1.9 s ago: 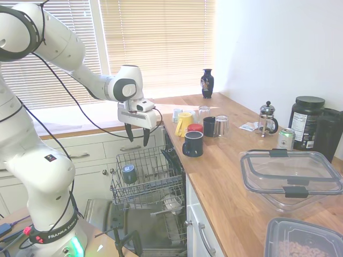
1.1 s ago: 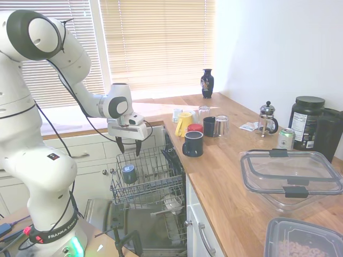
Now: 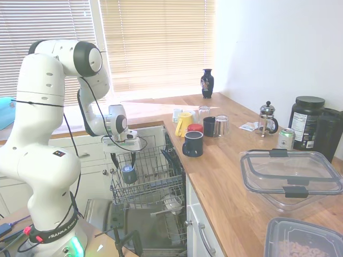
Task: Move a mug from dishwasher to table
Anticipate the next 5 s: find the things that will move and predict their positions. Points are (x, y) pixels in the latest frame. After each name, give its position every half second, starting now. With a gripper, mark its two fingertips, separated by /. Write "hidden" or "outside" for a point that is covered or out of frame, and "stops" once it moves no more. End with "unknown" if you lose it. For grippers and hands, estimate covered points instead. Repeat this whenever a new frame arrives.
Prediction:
gray-blue mug: (129, 174) (129, 174) (129, 174) (127, 174) (127, 174) (127, 175) (127, 175) (127, 175) (127, 174) (127, 170) (131, 157)
gripper: (133, 165)/(119, 166) (134, 169)/(120, 170) (136, 173)/(122, 174) (135, 179)/(122, 181) (138, 176)/(124, 178) (135, 179)/(122, 181) (136, 180)/(122, 181) (133, 181)/(124, 182) (131, 181)/(127, 181) (130, 179)/(129, 179) (130, 164)/(128, 164)

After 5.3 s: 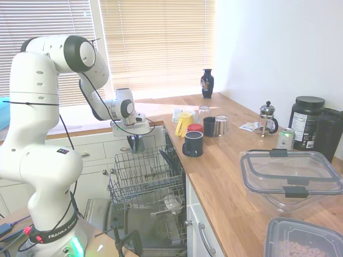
gray-blue mug: (137, 143) (149, 138) (162, 132) (173, 140) (186, 151) (197, 154) (208, 155) (216, 156) (223, 158) (222, 156) (219, 155)
dark navy mug: (193, 144) (193, 144) (193, 144) (193, 144) (200, 145) hidden hidden hidden (211, 144) stops
gripper: (137, 148)/(136, 148) (151, 132)/(149, 132) (160, 135)/(159, 134) (170, 145)/(168, 145) (180, 157)/(179, 156) (186, 162)/(185, 161) (203, 167)/(201, 166) (211, 167)/(209, 166) (218, 169)/(216, 169) (217, 163)/(215, 163) (214, 162)/(212, 162)

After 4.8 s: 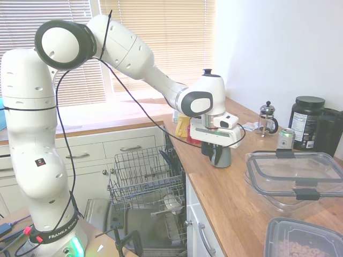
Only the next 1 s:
gripper: (217, 162)/(215, 161) (212, 161)/(211, 160) (217, 155)/(212, 153)

